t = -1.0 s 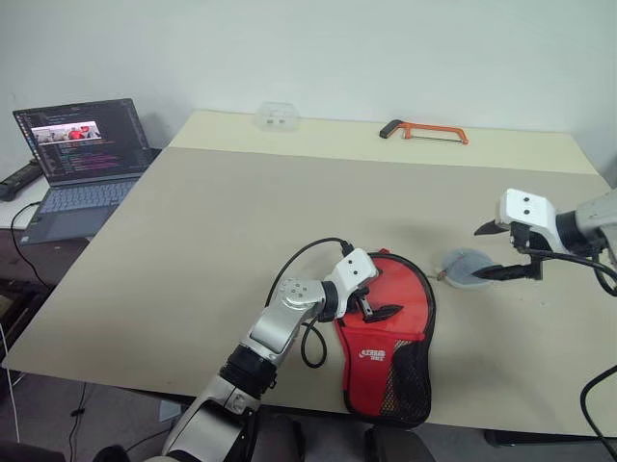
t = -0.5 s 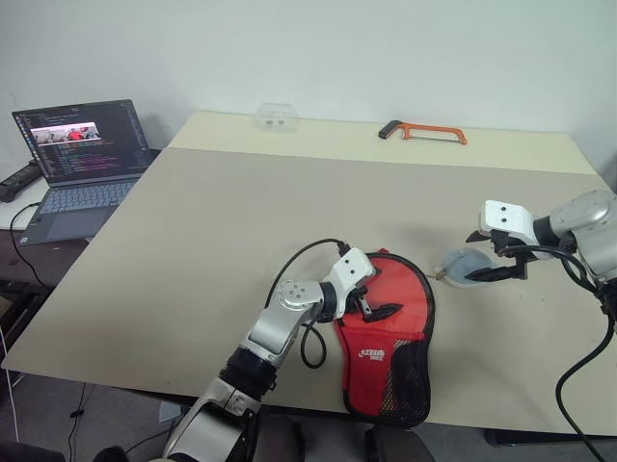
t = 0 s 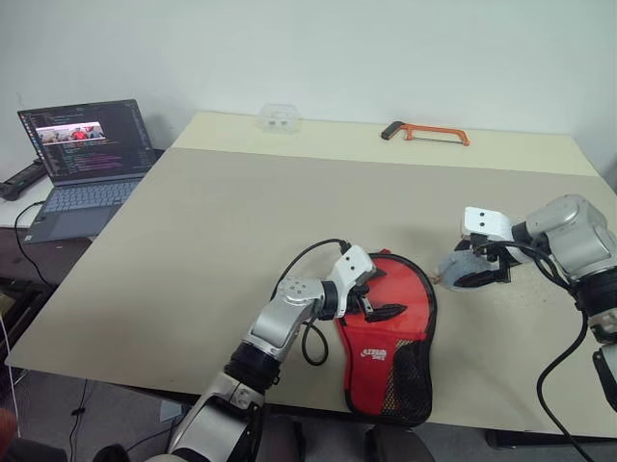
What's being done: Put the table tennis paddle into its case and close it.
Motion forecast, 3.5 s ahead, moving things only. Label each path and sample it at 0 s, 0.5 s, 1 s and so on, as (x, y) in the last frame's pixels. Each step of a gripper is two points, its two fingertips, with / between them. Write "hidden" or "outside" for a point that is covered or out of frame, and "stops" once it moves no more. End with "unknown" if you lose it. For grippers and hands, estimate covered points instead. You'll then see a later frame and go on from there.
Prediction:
grey plush zipper charm: (466, 270) (492, 299) (524, 332) (507, 425) hidden hidden (496, 376) (492, 352)
left gripper: (407, 307)/(387, 273) (411, 309)/(391, 274) (415, 310)/(395, 275) (416, 308)/(399, 273) (414, 308)/(397, 272) (412, 308)/(396, 272) (410, 307)/(394, 272) (383, 304)/(369, 268)
right gripper: (453, 284)/(453, 251) (486, 307)/(485, 284) (521, 337)/(520, 320) (510, 429)/(505, 412) outside outside (499, 383)/(491, 357) (520, 360)/(502, 309)

